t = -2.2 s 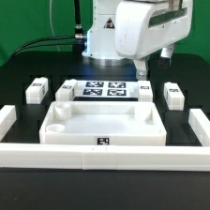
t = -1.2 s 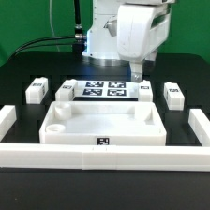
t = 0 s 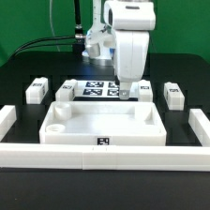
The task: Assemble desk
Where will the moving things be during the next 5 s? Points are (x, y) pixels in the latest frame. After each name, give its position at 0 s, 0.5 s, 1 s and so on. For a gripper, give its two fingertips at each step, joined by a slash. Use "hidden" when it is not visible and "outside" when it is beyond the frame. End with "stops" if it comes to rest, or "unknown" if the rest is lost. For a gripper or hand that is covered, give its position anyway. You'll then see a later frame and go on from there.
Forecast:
white square tabletop: (103, 124) (103, 124) (103, 124) (102, 124) (110, 126) (129, 130) (140, 130) stops
gripper: (123, 96)/(119, 85) (119, 114)/(116, 101) (121, 118)/(121, 107) (121, 113)/(121, 112) (121, 113)/(121, 112) (147, 119)/(147, 118) (154, 119)/(154, 117) (156, 123)/(152, 107) (160, 97)/(165, 88) (168, 96)/(175, 88) (159, 92)/(182, 86)

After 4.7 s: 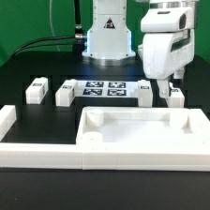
white table leg: (174, 95) (174, 95) (174, 95) (174, 95) (174, 95) (174, 95) (174, 95) hidden hidden hidden (180, 82)
gripper: (167, 95)/(176, 88) (159, 93)/(184, 87) (158, 90)/(189, 87) (159, 88)/(190, 86) (166, 87)/(197, 85) (164, 88)/(195, 87) (163, 90)/(193, 89) (164, 97)/(192, 96) (169, 98)/(185, 97) (171, 91)/(184, 90) (173, 78)/(187, 77)

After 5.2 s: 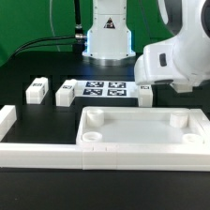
white table leg: (180, 82) (184, 73) (188, 76) (196, 66) (198, 71) (199, 76) (201, 82) (200, 91) (199, 100) (199, 105) (198, 106)
gripper: (174, 81)/(187, 79) (178, 76)/(193, 73) (178, 73)/(194, 71) (188, 59)/(205, 57) (195, 44)/outside (195, 62)/outside (195, 67)/outside (194, 78)/outside (193, 85)/outside (193, 93)/(208, 90) (191, 93)/(207, 91)

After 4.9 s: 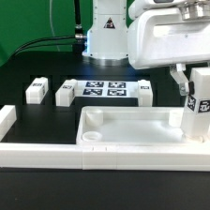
gripper: (192, 93)/(208, 91) (185, 94)/outside (179, 75)/outside (181, 68)/outside (186, 77)/outside (182, 83)/outside (191, 82)/outside (193, 81)/(208, 77) (194, 78)/outside (192, 77)/outside (188, 79)/outside

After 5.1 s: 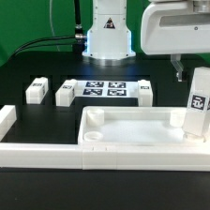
white square tabletop: (141, 129) (141, 129) (141, 129) (140, 127) (140, 125) stops
white table leg: (199, 105) (199, 105) (199, 105) (197, 103) (196, 103) (197, 103) (195, 102) stops
gripper: (188, 80)/outside (189, 83)/outside (191, 86)/outside (197, 83)/(208, 79) (193, 83)/outside (190, 81)/outside (191, 79)/(207, 82) (198, 78)/(208, 83) (188, 77)/outside (181, 78)/outside (184, 84)/outside

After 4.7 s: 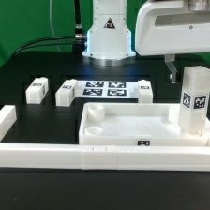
gripper: (182, 81)/outside (184, 84)/outside (191, 84)/(208, 81) (187, 82)/(207, 83) (190, 80)/(206, 84) (185, 78)/outside (181, 80)/outside (178, 85)/outside (183, 86)/outside (189, 85)/(205, 82) (186, 83)/(205, 84)

